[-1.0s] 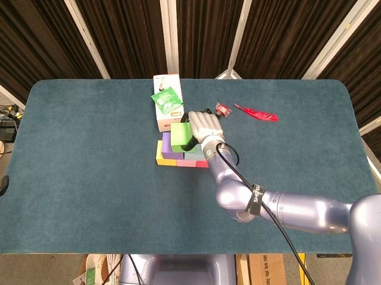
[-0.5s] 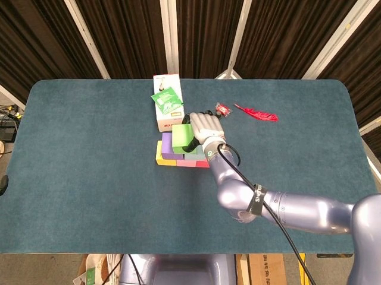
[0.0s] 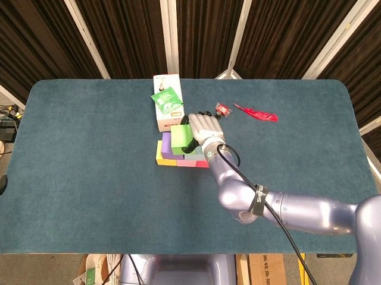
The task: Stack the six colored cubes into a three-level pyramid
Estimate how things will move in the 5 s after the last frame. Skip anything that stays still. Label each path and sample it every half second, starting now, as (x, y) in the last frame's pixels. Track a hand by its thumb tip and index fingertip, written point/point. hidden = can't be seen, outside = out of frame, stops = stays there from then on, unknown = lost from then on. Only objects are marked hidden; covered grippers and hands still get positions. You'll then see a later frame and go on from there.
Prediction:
right robot hand: (183, 149)/(182, 124) (183, 149)/(183, 125) (182, 151)/(181, 125) (179, 153)/(177, 125) (177, 153)/(176, 125) (178, 150)/(177, 124) (179, 148)/(179, 122) (179, 148)/(179, 123) (180, 149)/(180, 123) (179, 149)/(178, 120) (180, 150)/(179, 112)

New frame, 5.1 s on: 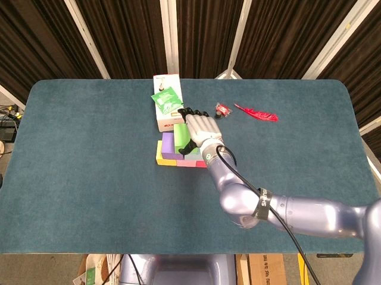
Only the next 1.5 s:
right robot hand: (180, 151)/(179, 110) (208, 141)/(210, 94) (276, 160)/(285, 114) (311, 188)/(322, 145)

